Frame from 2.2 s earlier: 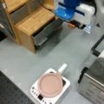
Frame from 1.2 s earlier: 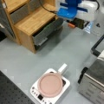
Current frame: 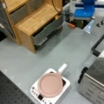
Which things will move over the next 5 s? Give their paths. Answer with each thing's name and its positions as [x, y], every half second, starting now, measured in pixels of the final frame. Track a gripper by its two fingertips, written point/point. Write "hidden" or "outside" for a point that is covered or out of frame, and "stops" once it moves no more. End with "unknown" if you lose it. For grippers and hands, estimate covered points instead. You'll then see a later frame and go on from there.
oven door with black handle: [98, 54] [98, 54] [98, 54] [98, 54] [98, 54] [98, 54] [98, 54] [97, 54] [96, 53] [94, 53] [93, 52]
robot gripper: [82, 22]/[102, 23] [93, 27]/[102, 28] [102, 32]/[102, 32] [102, 36]/[102, 36] [102, 40]/[102, 39] [102, 41]/[102, 41] [102, 41]/[102, 40] [99, 41]/[102, 40] [95, 41]/[102, 39] [91, 41]/[102, 39] [88, 40]/[102, 38]

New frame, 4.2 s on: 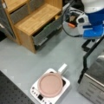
oven door with black handle: [95, 53] [93, 53] [92, 52] [91, 52] [89, 52] [87, 52] [87, 52] [86, 52] [85, 54] [84, 55] [84, 55]
pink pan with white handle: [51, 83] [51, 83] [51, 83] [51, 83] [51, 83] [51, 83] [51, 83] [51, 83] [50, 85] [49, 86] [49, 86]
robot gripper: [93, 41]/[102, 39] [90, 40]/[102, 39] [86, 40]/[102, 38] [83, 41]/[101, 39] [79, 43]/[96, 41] [77, 45]/[94, 43] [76, 44]/[93, 43] [73, 43]/[90, 43] [72, 42]/[88, 42] [72, 42]/[88, 42] [74, 42]/[90, 41]

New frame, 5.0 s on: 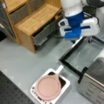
robot gripper: [74, 42]/[90, 41] [80, 45]/[97, 43] [86, 48]/[102, 45] [88, 49]/[102, 46] [89, 51]/[102, 46] [89, 53]/[102, 46] [91, 55]/[102, 47] [95, 58]/[102, 49] [97, 59]/[102, 49] [99, 60]/[102, 51] [102, 59]/[102, 54]

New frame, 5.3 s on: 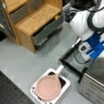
metal oven tray: hidden hidden hidden hidden [101, 62] [99, 61] [96, 59] [94, 58] [92, 56] [91, 56] [90, 57]
teal bowl: hidden hidden hidden hidden hidden [102, 57] [101, 55] [99, 54] [96, 53] [95, 53] [96, 55]
robot gripper: [102, 57]/[102, 55] [102, 57]/[102, 55] [102, 56]/[102, 55] [100, 55]/[102, 54] [96, 53]/[98, 52] [93, 52]/[95, 50] [89, 50]/[91, 49] [86, 49]/[88, 48] [83, 48]/[85, 47] [81, 48]/[84, 46] [80, 49]/[88, 45]

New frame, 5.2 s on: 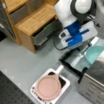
robot gripper: [79, 50]/[90, 45] [76, 50]/[90, 44] [73, 48]/[90, 43] [73, 44]/[90, 42] [76, 45]/[94, 42] [78, 45]/[97, 43] [80, 46]/[98, 45] [79, 47]/[98, 46] [79, 47]/[97, 47] [78, 47]/[96, 47] [78, 48]/[95, 49]

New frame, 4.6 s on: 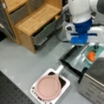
teal bowl: [96, 55] [96, 55] [96, 55] [96, 55] [96, 55] [96, 55] [96, 55] [96, 55] [96, 55] [97, 53] [97, 52]
orange toy fruit: [92, 56] [92, 56] [92, 56] [92, 56] [92, 56] [92, 56] [92, 56] [91, 56] [91, 55] [92, 54] [92, 54]
robot gripper: [78, 47]/[96, 47] [78, 48]/[95, 49] [77, 50]/[94, 51] [77, 51]/[93, 52] [78, 52]/[94, 53] [79, 52]/[92, 53] [83, 52]/[88, 52] [84, 52]/[86, 52] [84, 51]/[86, 52] [85, 50]/[87, 50] [85, 48]/[87, 48]

